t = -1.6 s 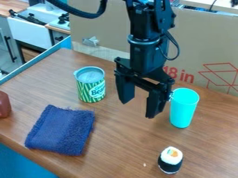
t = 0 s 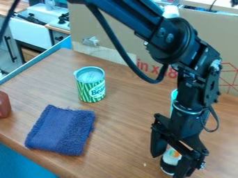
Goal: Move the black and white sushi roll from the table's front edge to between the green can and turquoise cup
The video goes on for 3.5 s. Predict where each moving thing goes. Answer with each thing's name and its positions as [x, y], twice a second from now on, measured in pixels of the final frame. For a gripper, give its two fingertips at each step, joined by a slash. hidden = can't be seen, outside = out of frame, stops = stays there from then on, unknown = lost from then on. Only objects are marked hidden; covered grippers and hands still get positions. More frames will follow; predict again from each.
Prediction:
black and white sushi roll: [171, 162] [170, 161] [164, 140] [153, 106] [143, 81] [139, 81] [141, 88] [142, 88]
black robot gripper: [156, 156]/[178, 177] [159, 160]/[175, 175] [153, 142]/[169, 155] [144, 109]/[158, 118] [135, 84]/[148, 91] [132, 85]/[143, 90] [133, 91]/[145, 96] [128, 87]/[149, 92]

